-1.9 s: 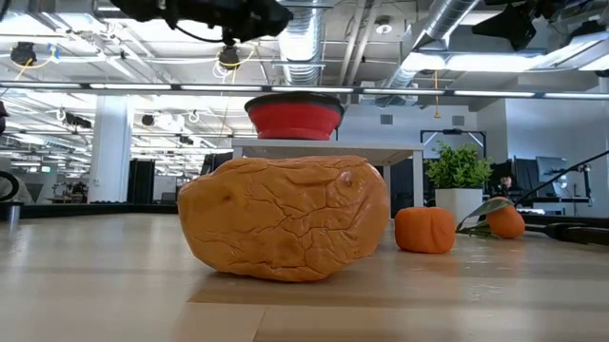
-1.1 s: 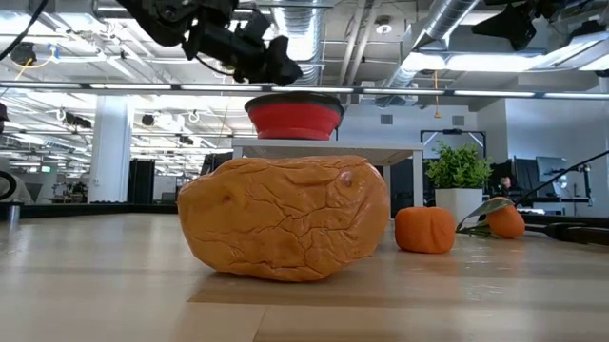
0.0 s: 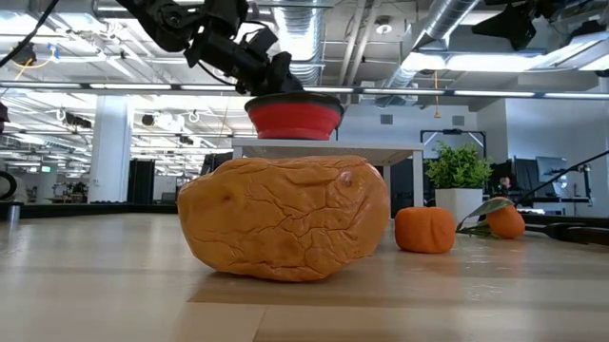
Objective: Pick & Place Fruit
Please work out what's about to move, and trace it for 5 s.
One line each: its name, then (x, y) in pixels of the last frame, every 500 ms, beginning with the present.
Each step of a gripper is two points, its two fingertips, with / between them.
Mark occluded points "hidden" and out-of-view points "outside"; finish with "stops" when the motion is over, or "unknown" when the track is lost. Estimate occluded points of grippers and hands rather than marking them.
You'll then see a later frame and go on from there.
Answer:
robot's left gripper: (288, 96)/(303, 93) (285, 92)/(305, 88) (271, 44)/(291, 34) outside outside (316, 13)/outside (326, 36)/(334, 15) (315, 63)/(320, 49) (313, 90)/(314, 83) (306, 99)/(305, 95) (289, 122)/(281, 107)

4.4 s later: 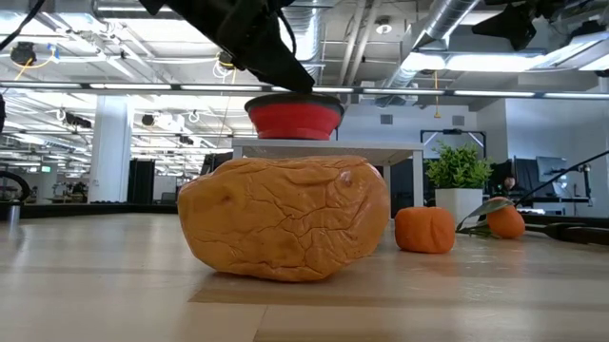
robot's left gripper: (311, 92)/(312, 87) (296, 113)/(290, 96) (261, 163)/(247, 156) (267, 199)/(252, 197) (265, 206)/(253, 204) (265, 226)/(251, 224) (265, 225)/(252, 224) (266, 225)/(253, 223) (264, 225)/(255, 223) (274, 168)/(270, 162) (296, 51)/(306, 34)

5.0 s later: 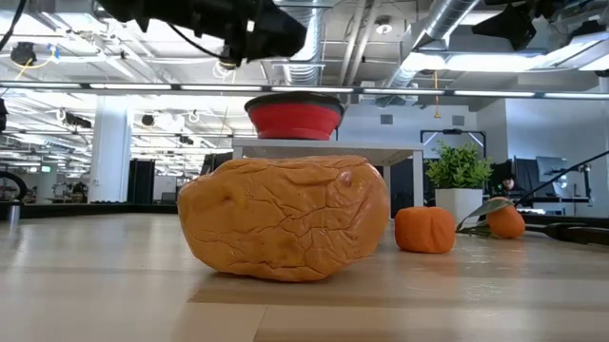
dark round fruit: (288, 40) (288, 27) (299, 73) (301, 79) hidden hidden hidden hidden hidden hidden hidden
robot's left gripper: (296, 51)/(306, 34) (290, 33)/(304, 24) (301, 84)/(315, 80) (303, 84)/(317, 80) (303, 81)/(321, 78) (300, 35)/(318, 20) outside outside outside outside (340, 8)/outside

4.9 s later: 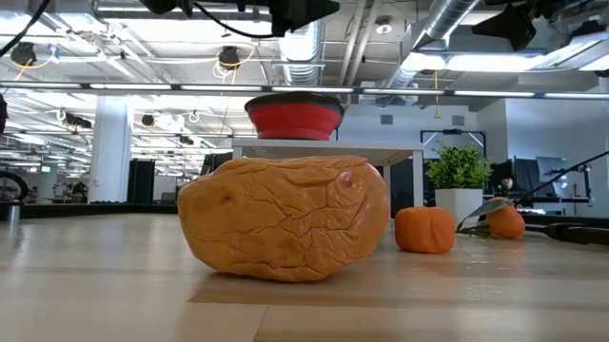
robot's left gripper: (340, 4)/outside (340, 12)/outside (341, 5)/outside (318, 86)/(333, 68) (304, 119)/(300, 108) (304, 157)/(296, 150) (302, 204)/(289, 205) (313, 213)/(301, 215) (313, 214)/(304, 214) (313, 200)/(306, 199) (310, 34)/(322, 21)

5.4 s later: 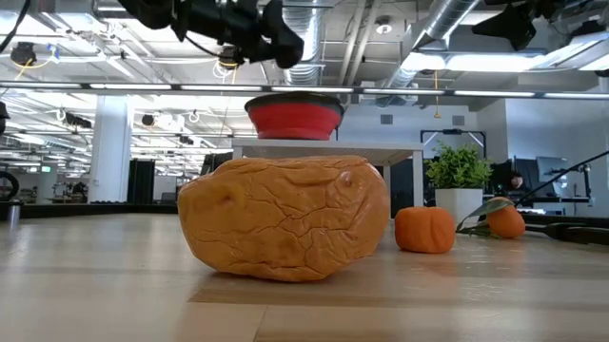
dark oval fruit: (288, 52) (295, 77) hidden hidden hidden hidden hidden hidden hidden hidden hidden
robot's left gripper: (289, 53)/(304, 43) (294, 79)/(309, 72) (293, 80)/(310, 71) (289, 55)/(306, 36) (318, 22)/outside (303, 46)/(294, 10) (272, 68)/(271, 43) (253, 50)/(252, 24) stops
robot's right gripper: (482, 5)/(470, 32) (482, 5)/(470, 32) (482, 5)/(470, 32) (482, 5)/(470, 32) (482, 5)/(470, 32) (482, 5)/(470, 32) outside/(459, 9) outside/(432, 21) (421, 51)/(419, 72) (438, 99)/(432, 119) (488, 166)/(476, 177)

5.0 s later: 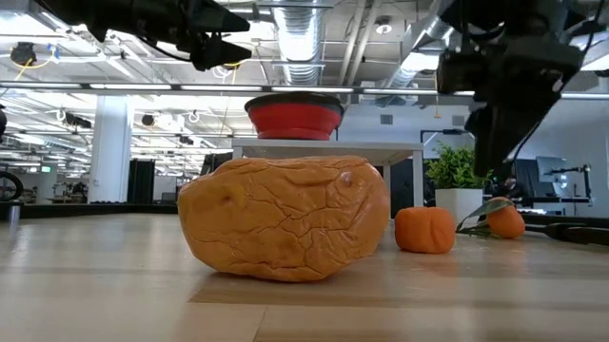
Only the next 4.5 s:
orange with leaves: (505, 219) (505, 219) (501, 218) (493, 214) (468, 197) (381, 121) (331, 58) (319, 61) (320, 86) hidden
robot's right gripper: (488, 166)/(476, 177) (509, 229)/(494, 227) (500, 240)/(488, 236) (494, 237)/(485, 234) (470, 225)/(462, 224) (375, 134)/(369, 138) (319, 56)/(321, 60) (304, 68)/(309, 73) (306, 94)/(313, 99) (306, 93)/(315, 100)

